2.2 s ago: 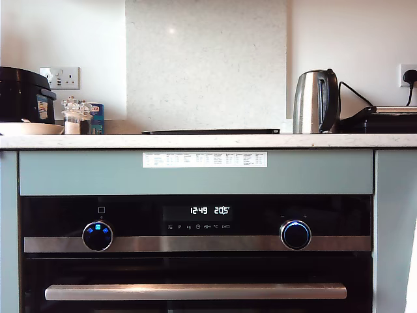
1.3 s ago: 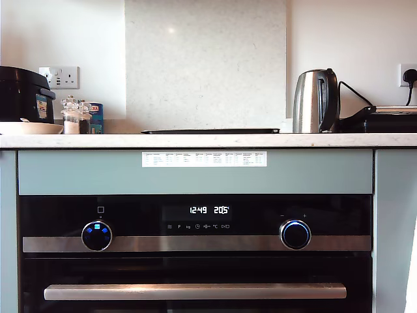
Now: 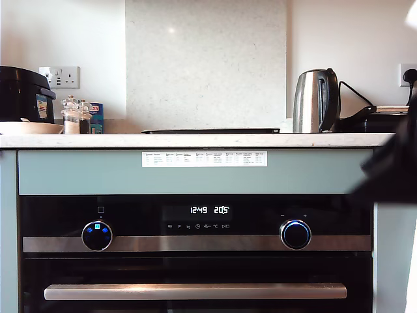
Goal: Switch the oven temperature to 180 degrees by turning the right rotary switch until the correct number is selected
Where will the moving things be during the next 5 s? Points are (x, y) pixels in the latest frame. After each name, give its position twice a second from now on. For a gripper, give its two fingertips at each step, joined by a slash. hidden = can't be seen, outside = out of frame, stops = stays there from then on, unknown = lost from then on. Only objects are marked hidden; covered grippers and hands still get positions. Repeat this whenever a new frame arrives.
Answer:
black robot gripper: (347, 195)/(349, 191) (310, 205)/(312, 200) (306, 236)/(308, 232) (302, 235)/(304, 231) (298, 237)/(299, 234) (299, 252)/(300, 248) (298, 253)/(300, 248) (297, 254)/(299, 249) (297, 254)/(299, 248) (294, 250)/(297, 242) (291, 241)/(293, 233)

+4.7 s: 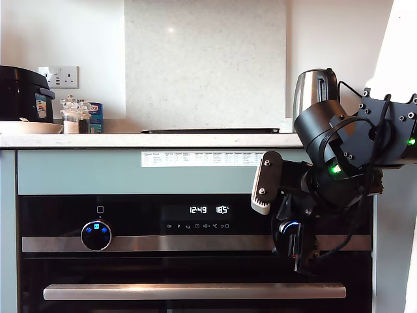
black robot gripper: (293, 248)/(296, 239) (289, 236)/(291, 229) (294, 240)/(296, 233) (299, 244)/(301, 237) (303, 245)/(305, 239) (303, 243)/(305, 237) (304, 240)/(306, 234) (303, 236)/(305, 230) (302, 238)/(304, 232) (304, 240)/(306, 234) (302, 237)/(304, 231)

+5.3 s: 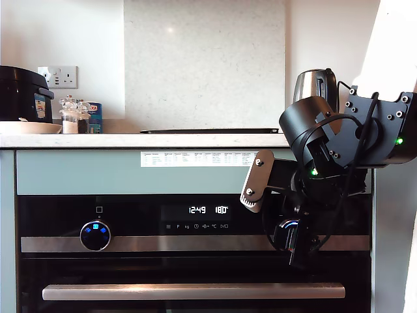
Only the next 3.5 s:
black robot gripper: (300, 235)/(302, 229) (282, 243)/(284, 237) (270, 196)/(272, 191) (286, 153)/(288, 149) (320, 113)/(322, 109) (341, 89)/(343, 85) outside outside

